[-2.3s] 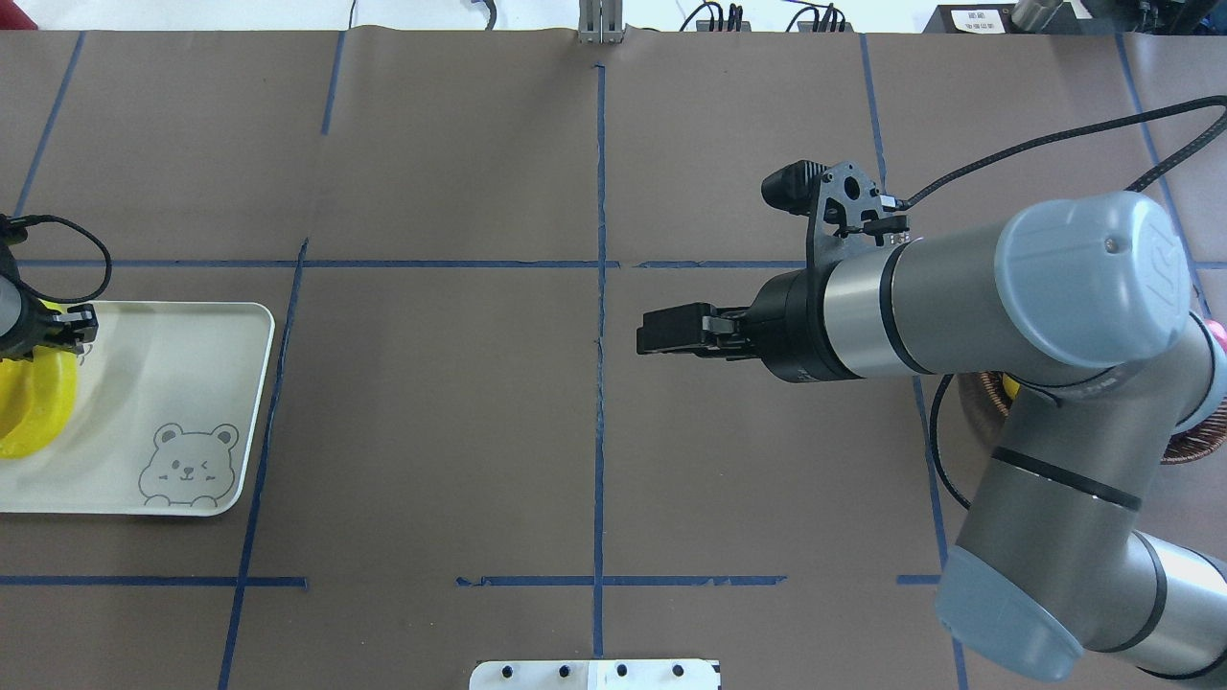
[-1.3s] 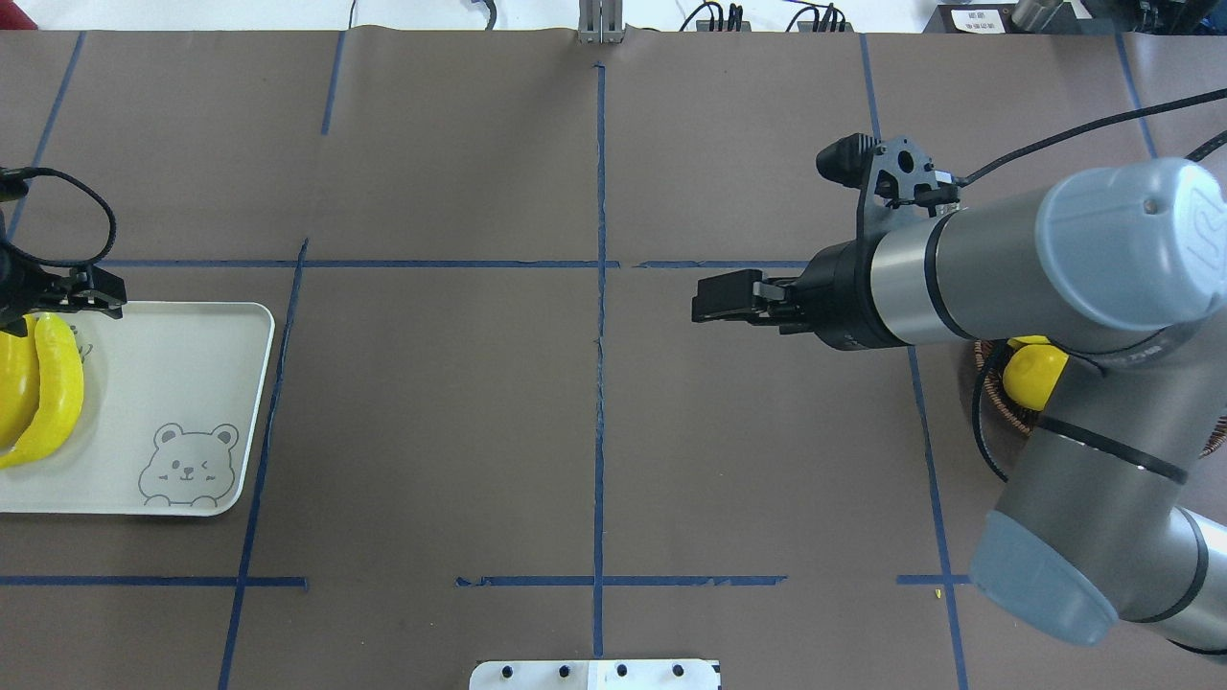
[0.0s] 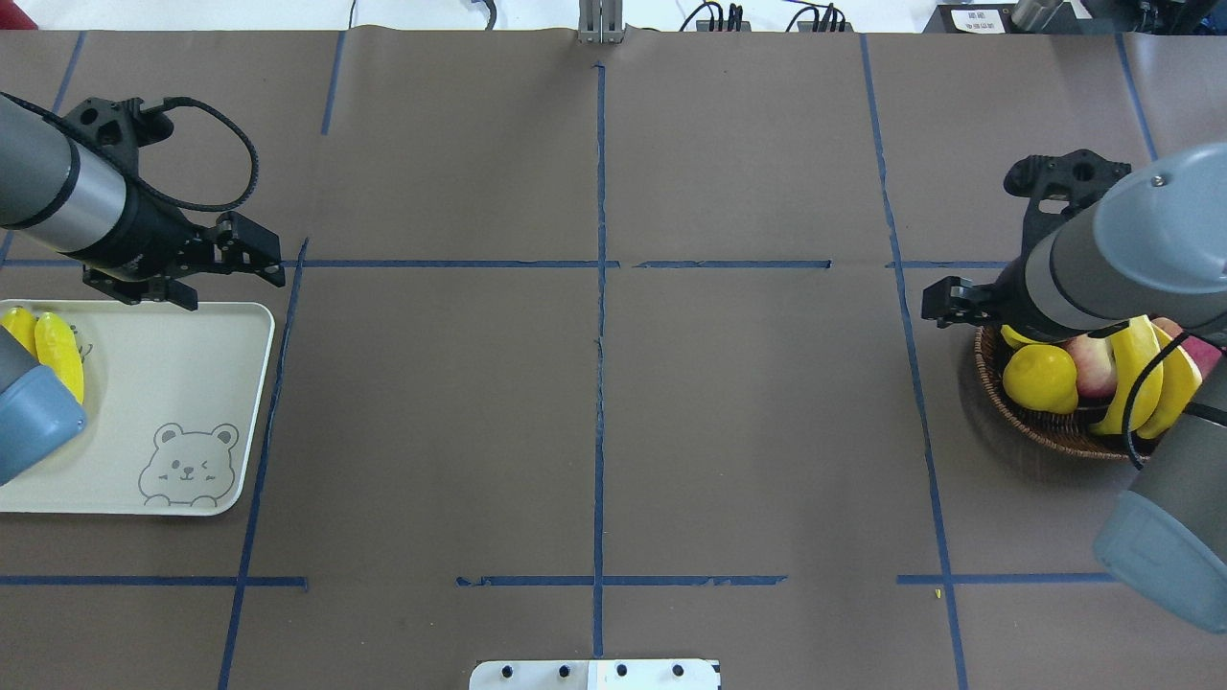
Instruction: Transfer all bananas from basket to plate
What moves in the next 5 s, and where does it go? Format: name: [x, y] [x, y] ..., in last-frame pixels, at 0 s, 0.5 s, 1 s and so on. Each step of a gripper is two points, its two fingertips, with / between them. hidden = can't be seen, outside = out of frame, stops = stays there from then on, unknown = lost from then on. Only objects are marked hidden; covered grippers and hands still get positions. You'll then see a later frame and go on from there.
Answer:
yellow banana: [1129, 357] [1129, 357] [1129, 357] [1129, 357] [1129, 357] [1129, 357] [1130, 356] [1142, 346] [1087, 314] [1028, 280] [874, 289]
robot's left gripper: [194, 298]/[275, 278] [242, 314]/[322, 291] [246, 317]/[326, 294] [249, 321]/[329, 299] [251, 323]/[330, 301] [251, 324]/[330, 302] [250, 323]/[330, 301] [250, 323]/[330, 301] [251, 324]/[330, 302] [264, 321]/[343, 299] [318, 311]/[394, 284]
robot's right gripper: [939, 318]/[1033, 328] [1028, 334]/[1125, 334] [1055, 348]/[1145, 347] [1069, 362]/[1157, 362] [1086, 372]/[1175, 372] [1096, 379]/[1183, 379] [1108, 379]/[1158, 379] [1127, 367]/[1166, 367] [1184, 354]/outside [1044, 304]/[1081, 305] [815, 296]/[850, 296]

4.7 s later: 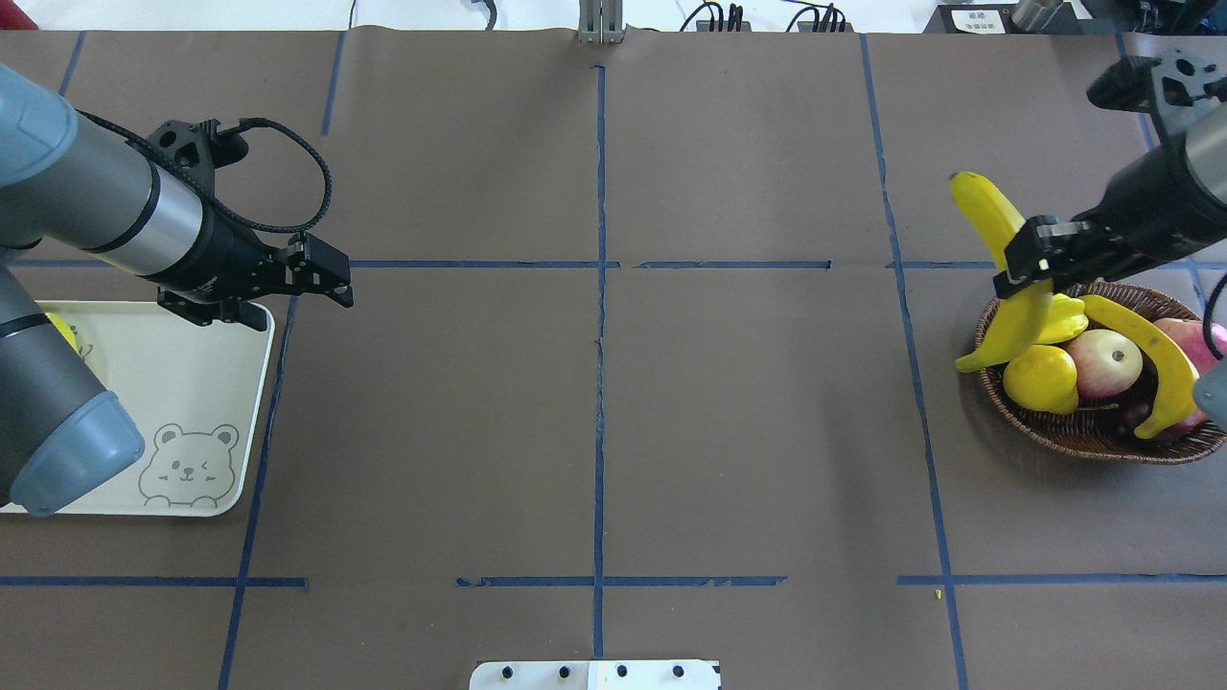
yellow banana: [1010, 270] [813, 297] [658, 325] [632, 347] [615, 363] [608, 368] [606, 370] [588, 372] [553, 373] [412, 364] [262, 354]
robot's left gripper: [270, 319]/[349, 298] [354, 309]/[425, 275] [451, 312]/[510, 263] [532, 329]/[593, 280] [566, 321]/[629, 272] [587, 346]/[649, 301] [614, 340]/[639, 323] [614, 340]/[636, 325] [569, 344]/[591, 330] [435, 337]/[461, 327] [267, 323]/[294, 316]
robot's right gripper: [982, 289]/[1018, 289] [749, 313]/[785, 314] [643, 355]/[679, 356] [618, 378]/[655, 377] [603, 390]/[640, 388] [594, 393]/[631, 392] [594, 395]/[632, 393] [576, 395]/[659, 392] [587, 391]/[676, 387] [633, 380]/[719, 379] [661, 365]/[746, 367]

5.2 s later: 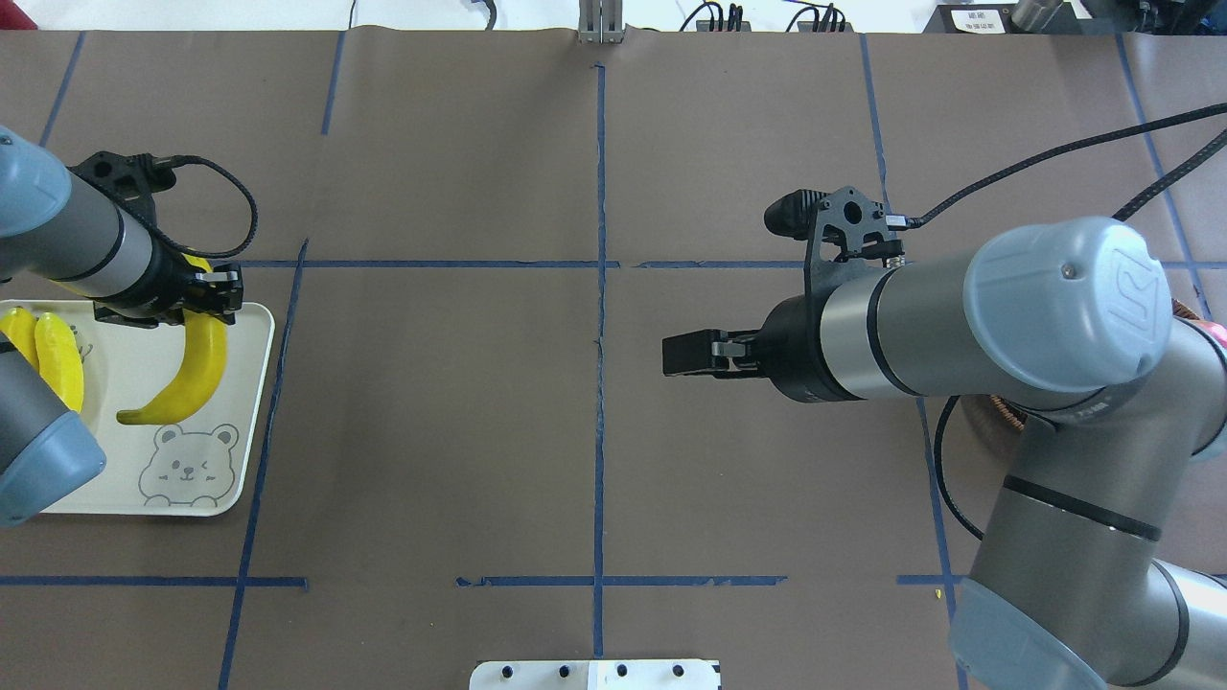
yellow banana: [190, 349] [135, 371] [111, 381] [102, 387] [102, 387] hidden hidden hidden hidden hidden hidden
robot's left gripper: [206, 322]/[233, 316] [142, 347]/[170, 341] [111, 364]/[139, 358] [84, 361]/[143, 348] [90, 328]/[172, 308] [165, 295]/[246, 277] [223, 300]/[302, 281] [263, 303]/[340, 283] [271, 303]/[348, 282] [278, 310]/[355, 288] [280, 313]/[356, 291]
robot's right gripper: [668, 363]/[752, 365] [671, 361]/[754, 363] [669, 360]/[752, 362] [669, 357]/[753, 360] [695, 342]/[779, 346] [800, 315]/[884, 320] [949, 301]/[1034, 303] [1055, 307]/[1130, 318] [1132, 319]/[1196, 332] [1161, 331]/[1225, 344] [1151, 351]/[1216, 363]

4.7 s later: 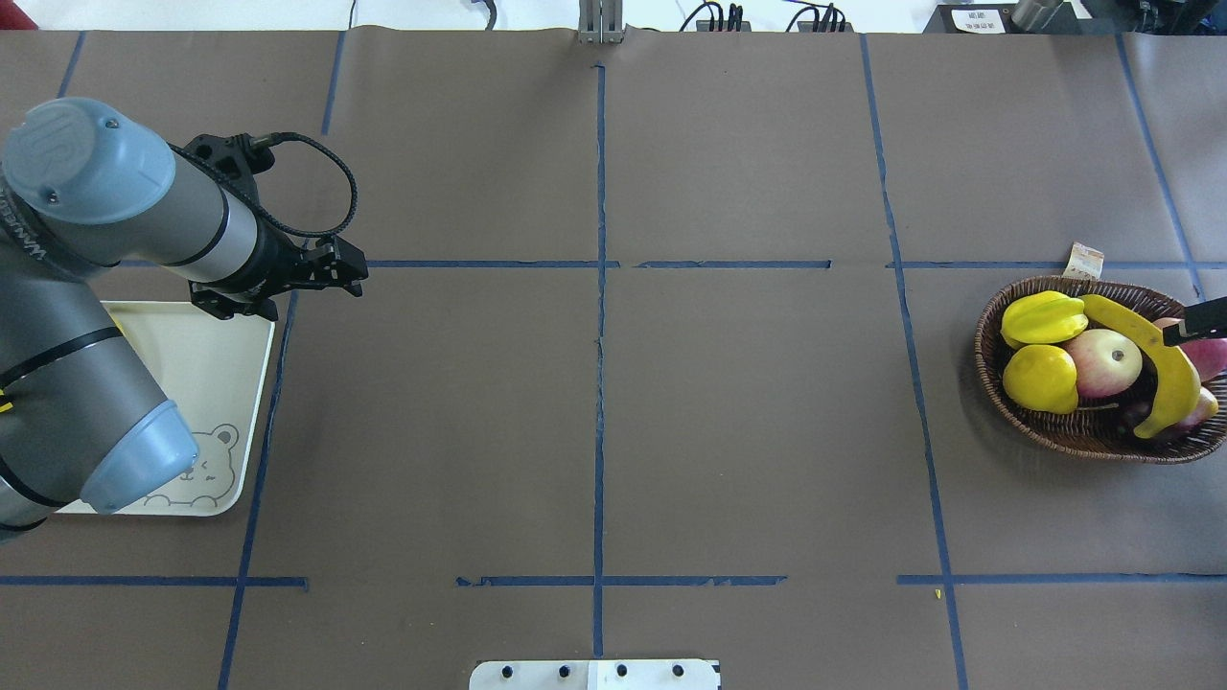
yellow banana: [1156, 362] [1156, 362] [1156, 362] [1154, 360] [1167, 347] [1171, 306] [1091, 258] [902, 250] [750, 281] [649, 323] [616, 335]
robot's left gripper: [278, 311]/[355, 289] [280, 313]/[357, 291] [280, 313]/[356, 291] [279, 313]/[356, 292] [279, 314]/[356, 293] [279, 315]/[356, 294] [303, 306]/[379, 284] [373, 286]/[441, 251] [454, 282]/[510, 230] [514, 279]/[571, 223] [545, 295]/[602, 236]
robot's right gripper: [1164, 337]/outside [1143, 357]/[1207, 368] [1140, 365]/[1203, 376] [1148, 373]/[1179, 378] [1159, 367]/[1189, 373] [1193, 333]/[1223, 340] [1091, 266]/[1119, 268] [897, 271]/[928, 270] [722, 303]/[762, 299] [643, 353]/[684, 349] [612, 366]/[655, 362]

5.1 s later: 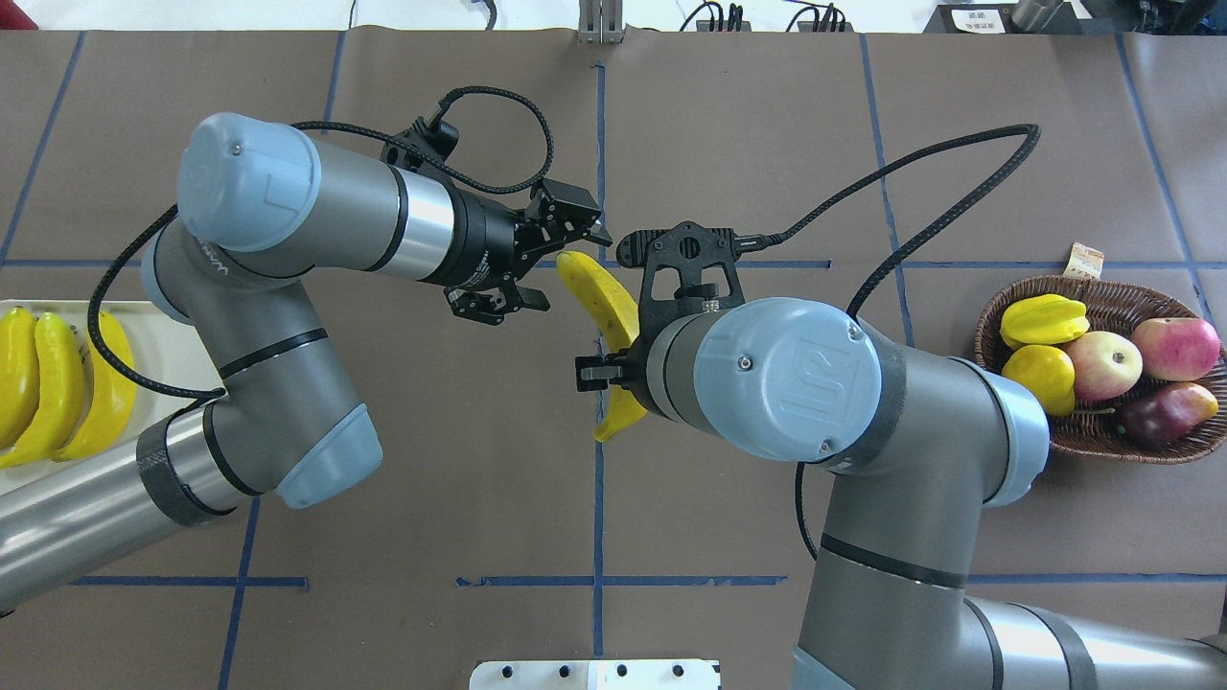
yellow banana: [612, 337] [608, 336] [606, 333] [604, 334] [590, 336] [555, 339] [422, 346] [303, 356] [200, 367] [192, 373] [184, 379]
robot's left gripper: [548, 299]/[605, 241] [560, 318]/[618, 262] [581, 319]/[639, 264] [600, 304]/[625, 281] [598, 301]/[619, 282] [554, 305]/[575, 288] [425, 313]/[450, 301] [287, 334]/[313, 327] [206, 335]/[234, 329] [182, 347]/[210, 341] [154, 352]/[219, 339]
robot's right gripper: [610, 366]/[652, 362] [606, 360]/[648, 357] [600, 358]/[642, 354] [599, 358]/[641, 355] [584, 360]/[659, 353] [590, 361]/[682, 353] [614, 361]/[706, 354] [624, 364]/[715, 357] stops

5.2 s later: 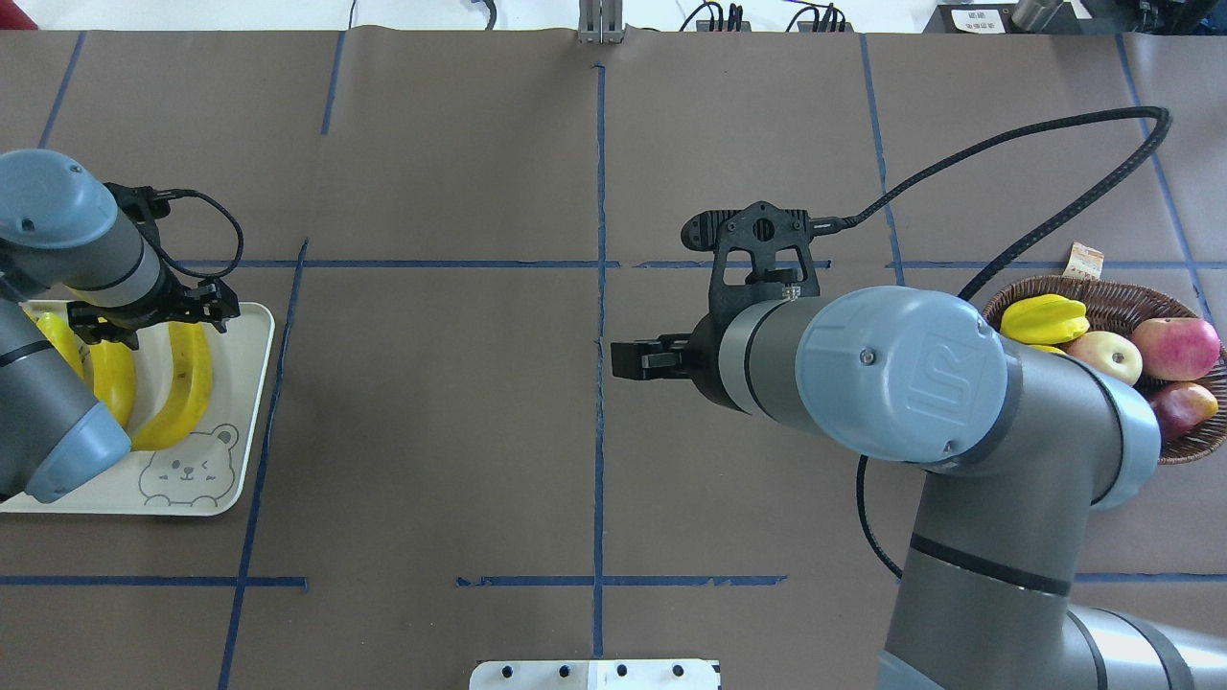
robot's left gripper: [138, 342]/[219, 327] [55, 267]/[145, 265] outside/[8, 221] outside outside outside stops
robot's right gripper: [637, 353]/[728, 347] [741, 315]/[829, 300] [917, 261]/[1002, 238] [1075, 225]/[1153, 205] [1150, 233]/[1223, 217] [1225, 259]/outside outside outside outside outside outside

